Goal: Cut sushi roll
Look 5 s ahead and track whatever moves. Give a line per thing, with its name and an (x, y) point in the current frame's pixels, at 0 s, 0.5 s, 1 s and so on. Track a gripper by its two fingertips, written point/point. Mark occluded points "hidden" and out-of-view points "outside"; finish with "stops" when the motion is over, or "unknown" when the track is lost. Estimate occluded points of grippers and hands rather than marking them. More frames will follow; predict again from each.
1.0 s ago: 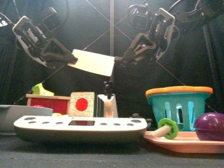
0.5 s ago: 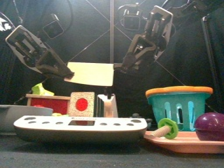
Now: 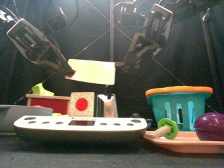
toy cleaver with pale yellow blade: (95, 71) (94, 73) (92, 75) (90, 77) (91, 81) (91, 83) (91, 85) (92, 83) (92, 85) (92, 88) (90, 97)
left gripper: (75, 72)/(72, 76) (73, 75)/(70, 78) (71, 77)/(68, 80) (69, 79)/(66, 82) (70, 85)/(67, 89) (70, 87)/(66, 91) (69, 89)/(65, 93) (71, 88)/(67, 92) (70, 89)/(66, 92) (70, 92)/(65, 96) (67, 101)/(63, 105)
right gripper: (123, 68)/(127, 68) (123, 69)/(128, 70) (123, 71)/(128, 72) (123, 73)/(128, 74) (125, 74)/(130, 75) (125, 76)/(130, 77) (125, 78)/(130, 79) (127, 76)/(132, 77) (127, 79)/(132, 79) (126, 84)/(132, 84) (125, 92)/(130, 92)

